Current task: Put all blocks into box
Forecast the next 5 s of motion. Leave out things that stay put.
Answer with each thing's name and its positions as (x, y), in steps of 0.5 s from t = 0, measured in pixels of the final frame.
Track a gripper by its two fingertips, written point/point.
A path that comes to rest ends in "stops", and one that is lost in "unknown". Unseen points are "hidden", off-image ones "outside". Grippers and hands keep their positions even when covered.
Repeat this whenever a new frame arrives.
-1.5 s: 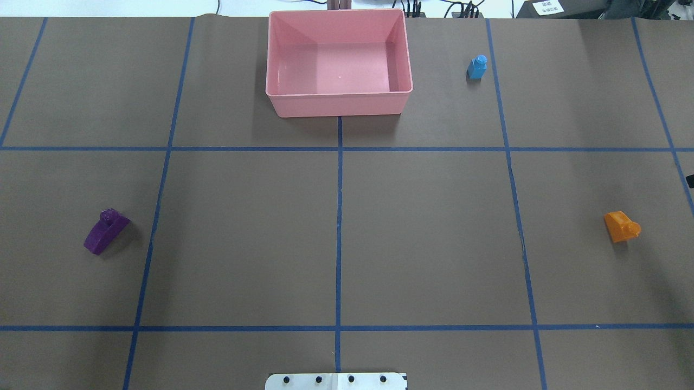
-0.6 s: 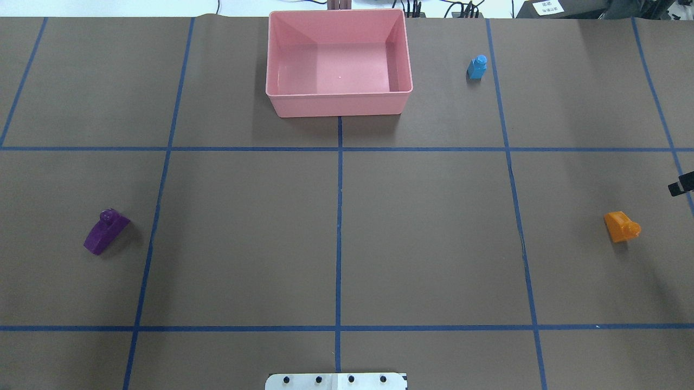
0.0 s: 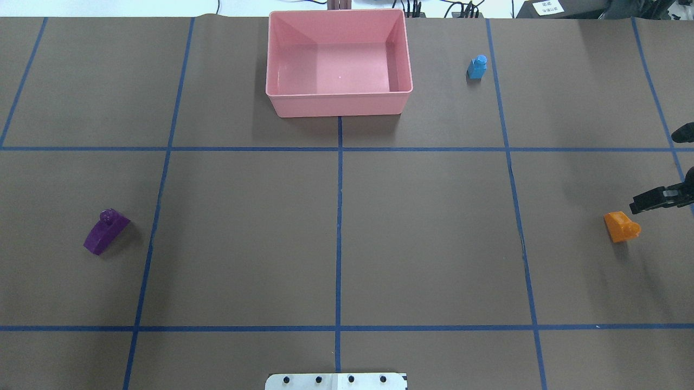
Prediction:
orange block: (621, 226) (624, 226) (625, 225) (614, 208) (602, 191) (545, 144) (479, 91) (414, 39) (392, 44) (378, 65) (365, 80)
robot's right gripper: (637, 209)/(679, 203) (612, 219)/(649, 215) (619, 228)/(639, 226) (621, 232)/(635, 230) (601, 201)/(616, 200) (531, 139)/(547, 138) (456, 71)/(472, 71) (402, 36)/(417, 36) (383, 54)/(398, 54) (373, 56)/(405, 55) (374, 33)/(416, 34)

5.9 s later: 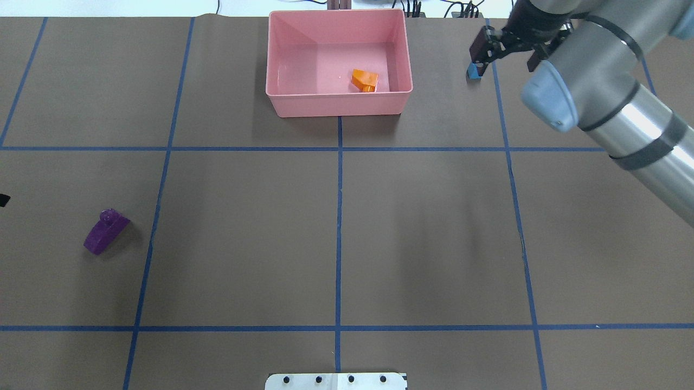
purple block: (106, 232) (106, 232) (107, 232) (113, 231) (150, 197) (224, 118) (275, 76) (291, 74) stops
robot's left gripper: (4, 191)/(36, 212) (79, 216)/(111, 235) (104, 220)/(126, 233) (115, 218)/(128, 223) (179, 145)/(194, 142) (258, 59)/(274, 54) (280, 34)/(295, 29) (270, 51)/(308, 44) (258, 75)/(297, 69) (257, 78)/(296, 71) (254, 80)/(293, 74)
robot's right gripper: (509, 92)/(556, 86) (555, 127)/(600, 118) (559, 131)/(603, 122) (556, 129)/(601, 121) (531, 104)/(573, 97) (511, 82)/(551, 76) (496, 69)/(533, 64) (483, 63)/(518, 59) (472, 62)/(506, 58) (469, 72)/(492, 69) (476, 64)/(489, 62)

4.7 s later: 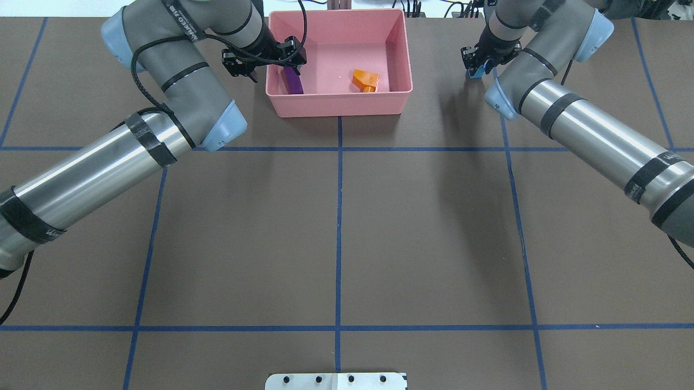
small blue block: (477, 67) (479, 51) hidden hidden (367, 63) stops
robot's left gripper: (257, 78)/(296, 72) (246, 86)/(285, 81) (193, 111)/(231, 111) (182, 117)/(220, 118) (178, 120)/(216, 121) (123, 155)/(161, 161) (38, 208)/(74, 224) outside/(26, 300) outside/(22, 371) outside/(10, 388) outside
robot's right gripper: (474, 72)/(488, 70) (475, 47)/(488, 46) outside (385, 5)/(399, 8) (366, 21)/(399, 26) (396, 26)/(439, 30) (474, 65)/(520, 64) (550, 117)/(601, 113) (572, 134)/(625, 130) (572, 133)/(625, 128) (570, 129)/(622, 124)

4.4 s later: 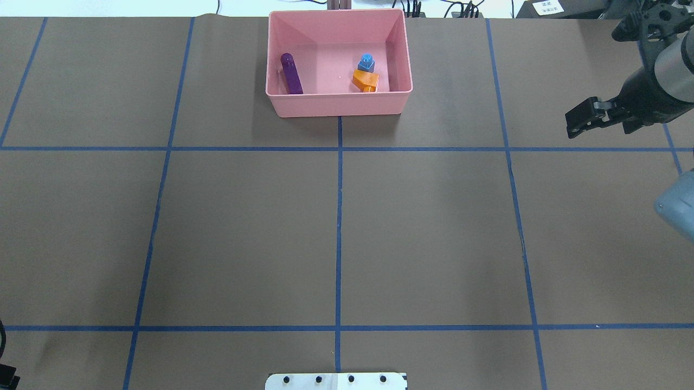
long blue block: hidden hidden hidden hidden hidden hidden (33, 362) (125, 280) (195, 207) (247, 142) (286, 80)
robot's left gripper: outside/(10, 388) outside outside outside outside outside (54, 338)/(69, 335) (135, 267)/(149, 266) (194, 201)/(210, 199) (242, 132)/(258, 129) (280, 71)/(295, 67)
robot's right gripper: (572, 133)/(625, 128) (570, 130)/(623, 125) (569, 128)/(621, 122) (568, 127)/(621, 122) (568, 127)/(621, 122) (573, 131)/(625, 123) (597, 141)/(648, 131) (659, 154)/outside outside outside outside

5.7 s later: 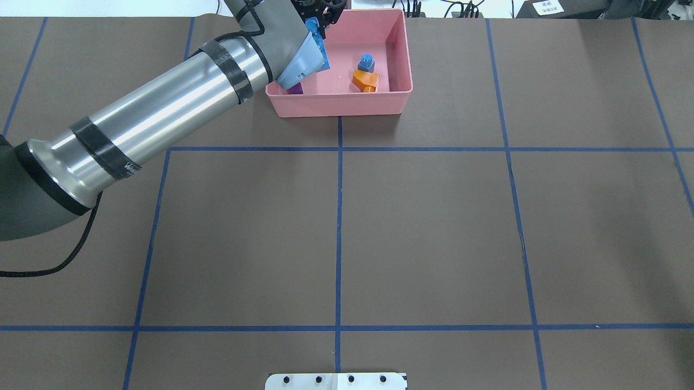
long blue block: (316, 46) (328, 62) (340, 77) stops
robot's left gripper: (305, 40)/(320, 36) (299, 45)/(335, 38) (275, 63)/(317, 58) (183, 111)/(222, 117) (133, 135)/(171, 147) (132, 136)/(171, 147) (133, 135)/(171, 147) (133, 137)/(171, 148) (125, 140)/(165, 152) (115, 142)/(155, 154) (56, 125)/(95, 141)
robot's right gripper: outside outside outside outside outside outside outside outside outside outside (649, 102)/(665, 102)

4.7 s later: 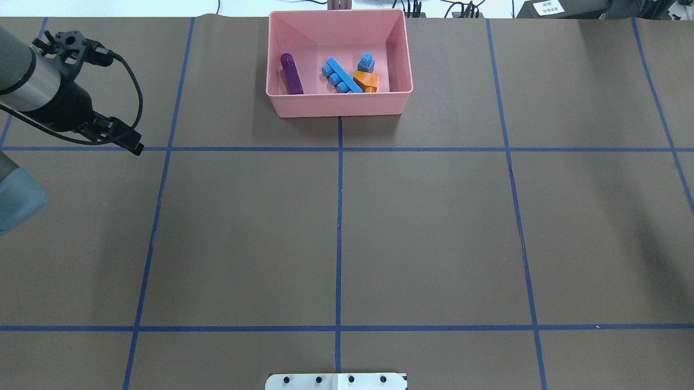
green block: hidden (583, 83) (489, 51) (416, 34) (378, 41) (347, 60) (316, 79) (296, 91) stops
robot's left gripper: (99, 137)/(139, 150) (20, 117)/(59, 135) outside/(23, 132) outside/(23, 133) outside/(23, 134) outside/(23, 135) outside/(20, 138) outside outside outside outside
robot's right gripper: outside (596, 84)/(612, 85) (478, 45)/(494, 49) (405, 26)/(421, 29) (353, 44)/(368, 46) (327, 65)/(354, 67) (311, 60)/(351, 65) (334, 37)/(377, 43) (417, 29)/(462, 32) (540, 42)/(586, 36) (671, 90)/outside

